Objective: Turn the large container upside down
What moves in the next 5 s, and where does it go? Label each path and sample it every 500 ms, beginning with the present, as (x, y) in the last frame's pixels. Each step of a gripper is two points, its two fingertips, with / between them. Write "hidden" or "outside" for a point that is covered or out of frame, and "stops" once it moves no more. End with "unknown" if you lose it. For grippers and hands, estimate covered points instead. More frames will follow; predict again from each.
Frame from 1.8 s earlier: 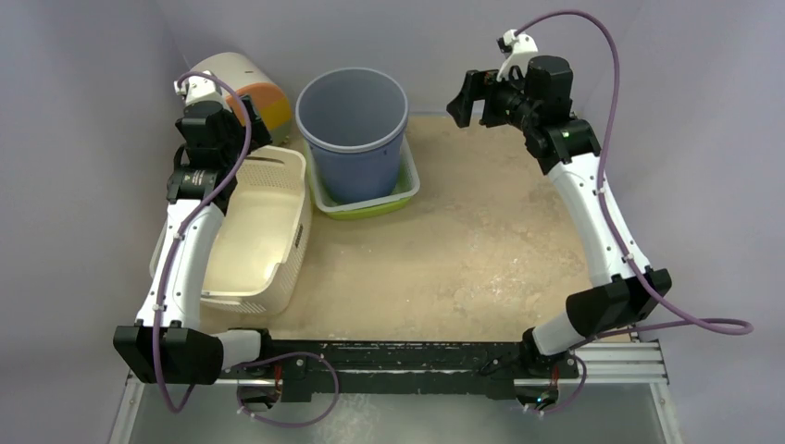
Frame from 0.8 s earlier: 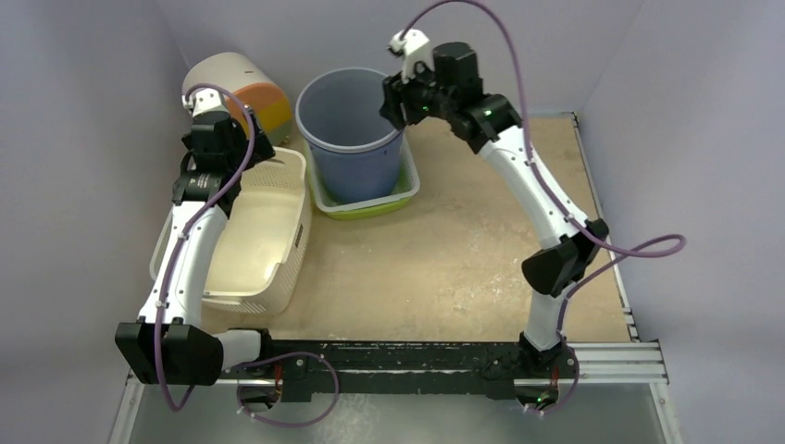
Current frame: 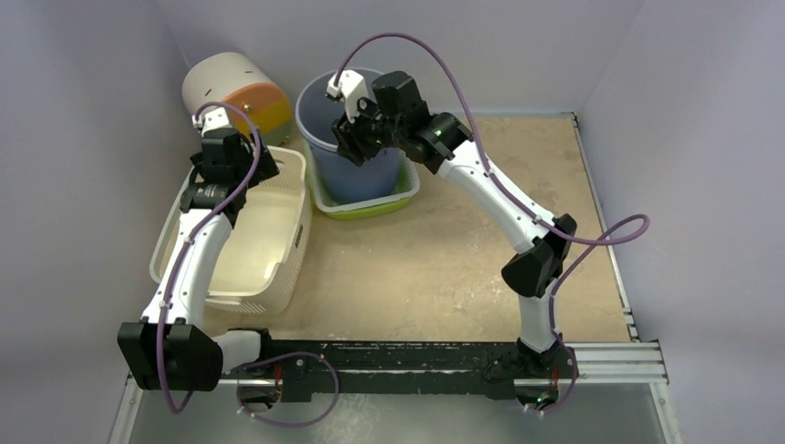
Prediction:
grey bucket: (352, 128) (362, 125) (368, 124) (374, 122) (374, 121) (359, 116) (351, 113) (351, 113) (358, 110) (367, 107) (375, 92)
blue bucket: (355, 142) (362, 139) (367, 137) (371, 136) (370, 135) (358, 129) (352, 126) (352, 126) (358, 124) (364, 121) (363, 128)
robot's right gripper: (339, 150)/(350, 135) (339, 150)/(344, 143) (341, 141)/(341, 141) (342, 136)/(343, 134) (346, 110)/(352, 103) (337, 107)/(355, 87) (332, 137)/(347, 115) (335, 133)/(347, 116) (341, 126)/(349, 115) (345, 114)/(345, 114) (353, 102)/(353, 102)

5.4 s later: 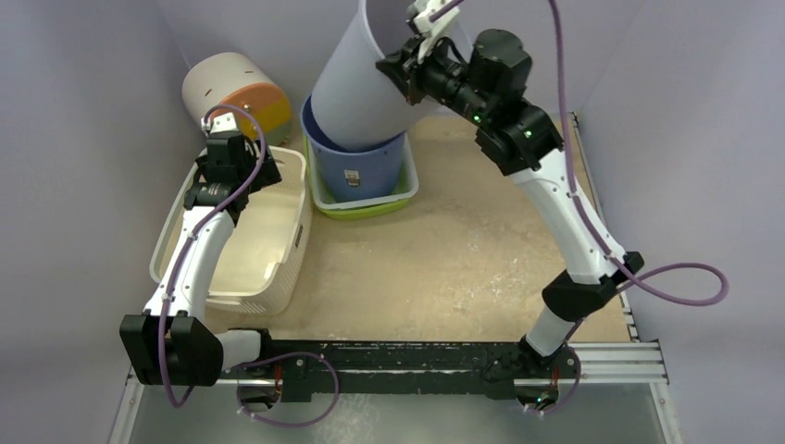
grey bucket: (380, 69) (421, 61) (446, 74) (446, 102) (451, 118) (463, 120) (464, 116) (482, 130) (491, 137) stops
blue bucket: (355, 144) (365, 138) (374, 135) (370, 139) (363, 141) (360, 136) stops
robot's right gripper: (380, 58)/(380, 58) (417, 34)/(417, 34) (496, 44)/(496, 44) (499, 81)/(499, 81) (505, 102)/(505, 102) (518, 130)/(518, 130) (511, 155)/(511, 155) (517, 175)/(518, 177) (527, 173)/(532, 176) (476, 151)/(483, 151) (410, 125)/(420, 120)

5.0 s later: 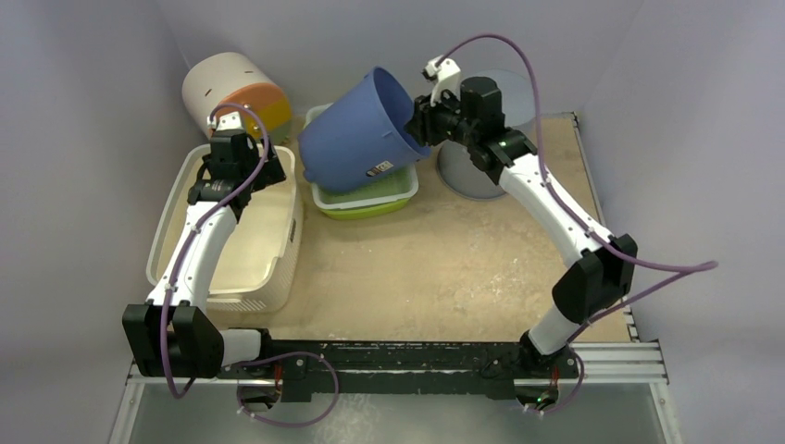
grey bucket: (488, 135) (488, 135) (488, 135) (488, 135) (488, 135) (492, 135) (495, 135) (499, 134) (510, 130) (515, 128) (518, 128)
blue bucket: (363, 132) (363, 132) (363, 132) (365, 130) (370, 125) (377, 141) (380, 167) (398, 173) (428, 172) (452, 184) (459, 189)
white perforated basket: (361, 155) (361, 155) (361, 155) (361, 155) (361, 155) (361, 155) (359, 154) (352, 146) (339, 131) (342, 127) (343, 125)
robot's right gripper: (405, 126)/(415, 121) (383, 135)/(397, 123) (395, 142)/(410, 132) (391, 142)/(402, 134) (384, 147)/(384, 147) (411, 146)/(411, 146) (416, 193)/(416, 193) (449, 205)/(449, 205) (453, 226)/(453, 226) (462, 232)/(464, 234) (483, 235)/(492, 242)

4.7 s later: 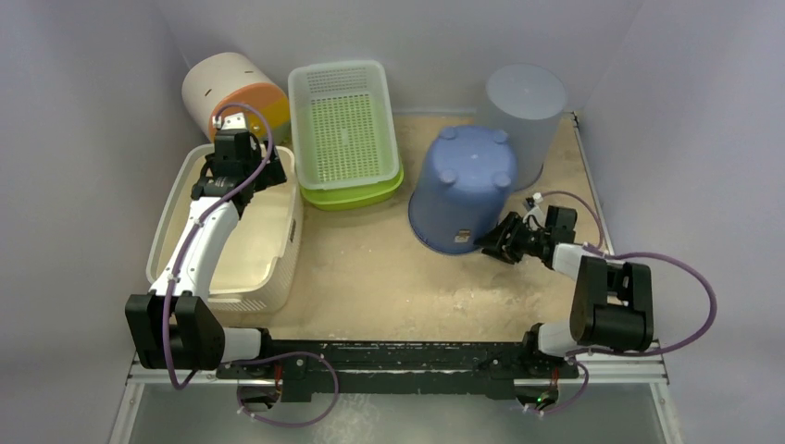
grey bucket: (518, 128) (518, 128) (518, 128) (518, 128) (519, 127) (522, 125) (526, 124) (526, 124) (525, 124) (537, 121) (554, 119)
blue bucket: (461, 189) (458, 188) (455, 188) (453, 188) (464, 191) (478, 195) (546, 206) (554, 207) stops
robot's left gripper: (242, 183)/(278, 172) (243, 181)/(279, 171) (260, 173)/(295, 165) (275, 165)/(309, 158) (272, 167)/(307, 161) (271, 171)/(306, 165) stops
robot's right gripper: (473, 242)/(480, 249) (490, 227)/(502, 233) (533, 146)/(550, 151) (455, 104)/(474, 102) (375, 153)/(391, 145) (400, 166)/(419, 161) (478, 169)/(500, 169) (459, 146)/(480, 142) (432, 128)/(452, 123) (478, 114)/(498, 113) (506, 126)/(527, 126)

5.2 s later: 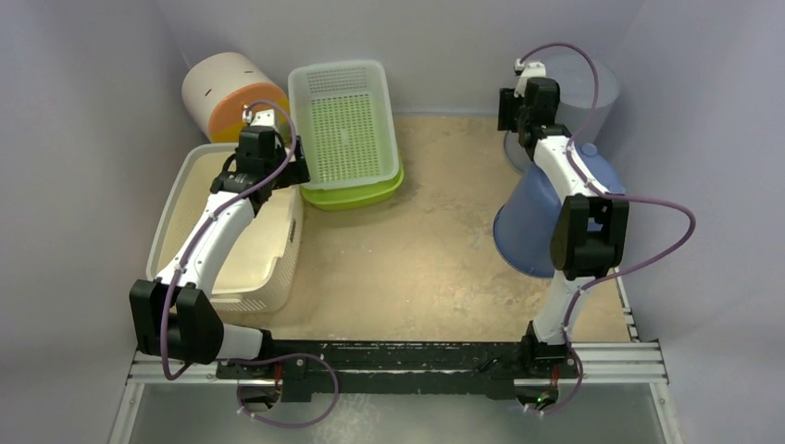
blue bucket: (558, 210) (558, 210) (558, 210) (576, 216) (593, 223) (601, 226) stops
white perforated basket: (343, 125) (343, 125) (343, 125) (343, 125) (343, 125) (343, 125) (343, 125) (343, 125) (350, 125) (374, 127) (361, 127)
green tray: (350, 156) (350, 156) (350, 156) (350, 156) (350, 156) (350, 156) (350, 156) (350, 156) (355, 155) (376, 150) (375, 152)
robot's left gripper: (270, 177)/(305, 170) (269, 177)/(304, 170) (269, 177)/(304, 170) (271, 181)/(305, 174) (267, 180)/(302, 172) (243, 171)/(279, 159) (234, 175)/(269, 161) stops
robot's right gripper: (501, 117)/(522, 115) (443, 147)/(462, 141) (466, 188)/(486, 186) (511, 208)/(533, 212) (455, 154)/(476, 150) (393, 151)/(407, 142) (346, 176)/(357, 162) (351, 192)/(362, 174) (353, 192)/(363, 178) (353, 176)/(354, 175) (348, 126)/(350, 124)

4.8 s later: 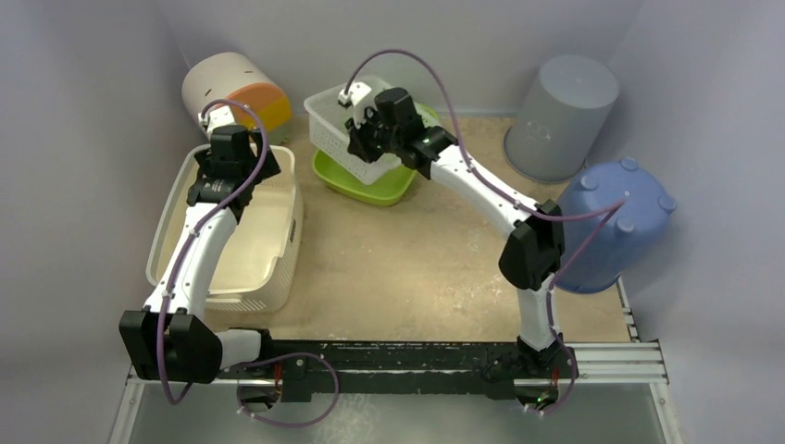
white perforated basket: (362, 129) (360, 125) (361, 111) (403, 130) (439, 152) (434, 173) (424, 196) (429, 201) (429, 201) (427, 208) (417, 248)
green tray: (377, 150) (374, 154) (372, 157) (369, 157) (365, 157) (351, 152) (336, 146) stops
robot's right gripper: (351, 148)/(353, 146) (341, 116)/(342, 114) (375, 81)/(377, 80) (438, 87)/(440, 87) (469, 128)/(471, 129) (478, 162)/(479, 162) (478, 202)/(492, 208) (471, 179)/(490, 186) (431, 129)/(452, 129) (421, 145)/(440, 143) (412, 192)/(429, 186)

